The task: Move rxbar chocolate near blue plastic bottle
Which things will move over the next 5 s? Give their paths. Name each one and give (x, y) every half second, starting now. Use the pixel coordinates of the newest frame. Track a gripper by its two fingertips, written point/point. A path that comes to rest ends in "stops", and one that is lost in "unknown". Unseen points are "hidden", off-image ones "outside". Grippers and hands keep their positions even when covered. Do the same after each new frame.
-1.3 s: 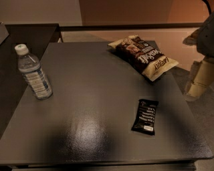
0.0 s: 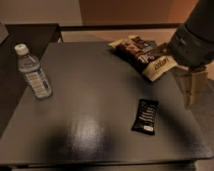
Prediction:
black rxbar chocolate bar: (146, 117) (146, 117) (146, 117) (146, 117) (146, 117) (146, 117) (146, 117) (146, 117) (146, 117) (140, 118) (132, 119)
robot gripper: (150, 53)/(188, 108) (138, 67)/(188, 112) (131, 78)/(187, 115) (126, 87)/(185, 117) (125, 94)/(183, 119) (124, 98)/(182, 122) (128, 103)/(174, 123) (134, 108)/(162, 121) (138, 111)/(157, 119) (132, 109)/(150, 118) (125, 110)/(139, 119)

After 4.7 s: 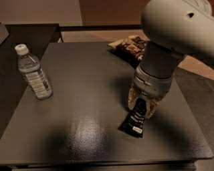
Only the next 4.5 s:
black rxbar chocolate bar: (138, 118) (127, 119) (110, 116) (93, 111) (76, 106) (65, 100) (59, 93) (59, 93) (61, 96) (61, 96)
robot gripper: (130, 109)/(147, 118) (121, 110)/(132, 117) (107, 106)/(113, 111) (91, 101)/(96, 105) (75, 96)/(79, 100) (64, 90)/(67, 94) (58, 84)/(62, 87) (58, 84)/(62, 87) (53, 81)/(67, 92) (43, 70)/(76, 99)

